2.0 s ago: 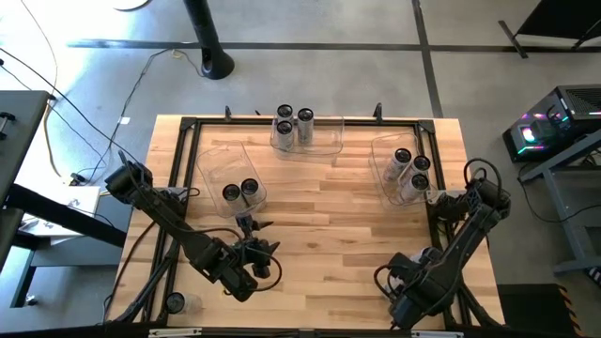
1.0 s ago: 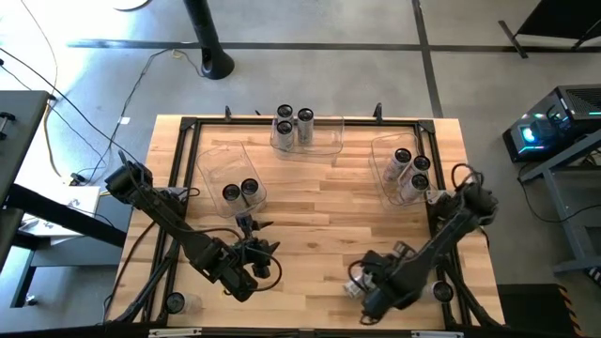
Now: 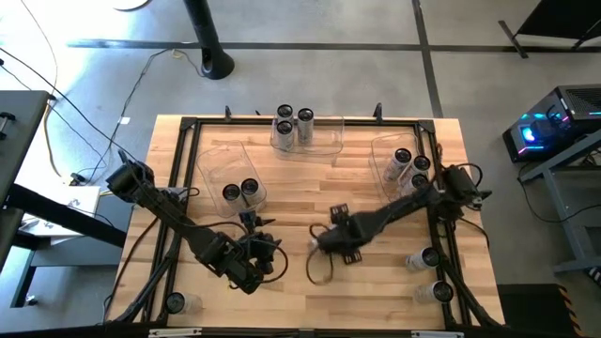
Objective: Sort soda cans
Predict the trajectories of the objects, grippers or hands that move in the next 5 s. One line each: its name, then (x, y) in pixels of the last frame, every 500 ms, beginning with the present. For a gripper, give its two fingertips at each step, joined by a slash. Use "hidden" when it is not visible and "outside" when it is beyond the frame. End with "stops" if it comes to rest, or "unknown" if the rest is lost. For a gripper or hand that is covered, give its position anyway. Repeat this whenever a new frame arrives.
silver soda can: (326, 242) (311, 232) (302, 225) hidden hidden hidden (297, 222) (300, 222) (302, 228) (302, 230) (335, 204)
robot's left gripper: (276, 220)/(281, 239) (292, 226)/(294, 245) (308, 224)/(304, 241) (304, 211)/(301, 225) (305, 214)/(303, 228) (308, 213)/(306, 230) (303, 215)/(304, 229) (293, 213)/(296, 228) (295, 218)/(299, 234) (295, 219)/(299, 235) (296, 216)/(300, 241)
robot's right gripper: (341, 243)/(337, 225) (329, 241)/(329, 228) (313, 239)/(316, 225) (314, 241)/(317, 227) (314, 240)/(317, 227) (312, 237)/(316, 223) (309, 236)/(314, 217) (325, 234)/(331, 213) (315, 241)/(323, 222) (306, 239)/(311, 222) (337, 210)/(346, 196)

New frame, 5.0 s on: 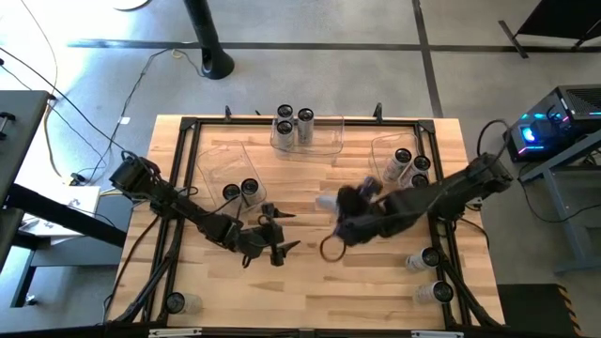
silver soda can: (335, 204) hidden hidden (393, 176) hidden hidden hidden (405, 190) hidden (405, 190) (405, 190)
robot's left gripper: (296, 216)/(300, 241) (294, 216)/(298, 241) (293, 216)/(297, 240) (293, 216)/(297, 240) (293, 216)/(297, 240) (293, 216)/(297, 240) (293, 216)/(297, 240) (293, 216)/(298, 240) (278, 218)/(283, 246) (249, 234)/(247, 266) (250, 247)/(252, 276)
robot's right gripper: (337, 210)/(346, 196) (365, 179)/(377, 167) (384, 166)/(397, 158) (390, 176)/(403, 168) (394, 175)/(407, 167) (401, 188)/(413, 179) (398, 196)/(411, 185) (394, 183)/(410, 169) (340, 196)/(349, 176) (302, 240)/(304, 218) (296, 252)/(298, 231)

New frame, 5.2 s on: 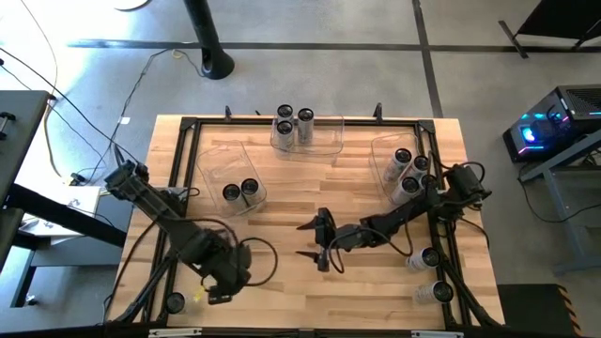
robot's left gripper: (228, 258)/(228, 286) (182, 292)/(190, 319) (174, 285)/(182, 313) (175, 294)/(185, 320) (191, 290)/(199, 316) (184, 284)/(193, 311) (195, 274)/(202, 301) (189, 271)/(196, 298) (180, 276)/(189, 303) (174, 282)/(185, 307) (181, 283)/(190, 306)

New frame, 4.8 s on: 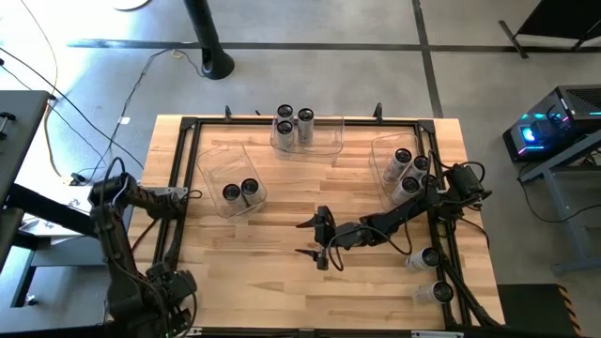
silver soda can: hidden hidden (232, 241) (254, 168) hidden hidden hidden hidden (245, 174) stops
robot's left gripper: (177, 283)/(187, 308) (185, 287)/(191, 304) (225, 231)/(230, 248) (246, 155)/(254, 169) (220, 145)/(229, 156) (233, 157)/(241, 168) (236, 162)/(244, 173) (239, 164)/(249, 176) (241, 169)/(251, 182) (237, 157)/(249, 172) (224, 150)/(237, 168)
robot's right gripper: (295, 250)/(296, 228) (295, 250)/(296, 228) (295, 250)/(296, 228) (295, 250)/(296, 228) (295, 250)/(296, 228) (295, 250)/(296, 228) (295, 250)/(296, 228) (295, 250)/(296, 228) (295, 250)/(297, 228) (295, 250)/(296, 228) (300, 241)/(307, 219)

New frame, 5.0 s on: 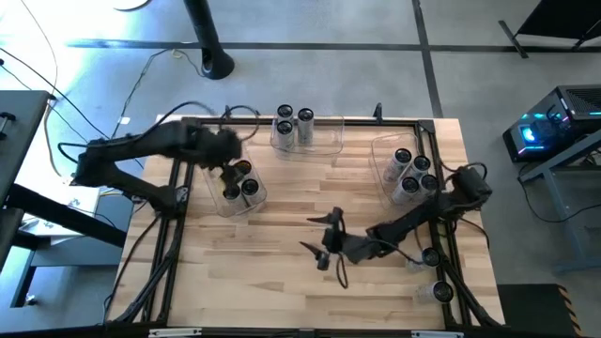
robot's left gripper: (224, 150)/(237, 168) (246, 190)/(257, 215) (257, 218)/(266, 241) (250, 223)/(261, 246) (250, 222)/(261, 245) (250, 223)/(261, 245) (250, 223)/(261, 245) (250, 223)/(261, 245) (240, 220)/(251, 242) (257, 240)/(263, 263) (299, 240)/(297, 265)
robot's right gripper: (300, 241)/(307, 219) (336, 239)/(344, 216) (386, 278)/(403, 262) (430, 299)/(453, 287) (435, 289)/(457, 277) (433, 298)/(452, 284) (421, 312)/(434, 302) (370, 290)/(378, 275) (327, 271)/(328, 254) (332, 277)/(332, 259) (314, 260)/(315, 243)

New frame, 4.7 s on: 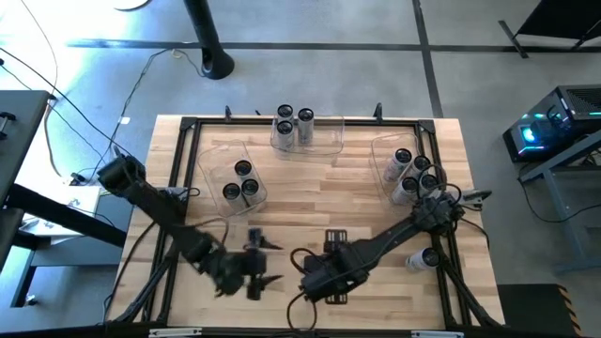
silver soda can: hidden (299, 251) (290, 248) (270, 247) (261, 244) (262, 240) (264, 240) (269, 243) stops
robot's left gripper: (282, 249)/(282, 274) (301, 240)/(299, 264) (298, 241)/(298, 258) (277, 242)/(277, 258) (273, 235)/(274, 253) (274, 230)/(277, 248) (278, 233)/(279, 251) (276, 239)/(276, 259) (272, 242)/(271, 261) (277, 239)/(276, 259) (279, 238)/(277, 261)
robot's right gripper: (329, 272)/(330, 254) (303, 258)/(303, 240) (301, 256)/(301, 233) (315, 256)/(317, 235) (274, 257)/(281, 234) (264, 251)/(269, 227) (264, 249)/(267, 232) (269, 249)/(272, 234) stops

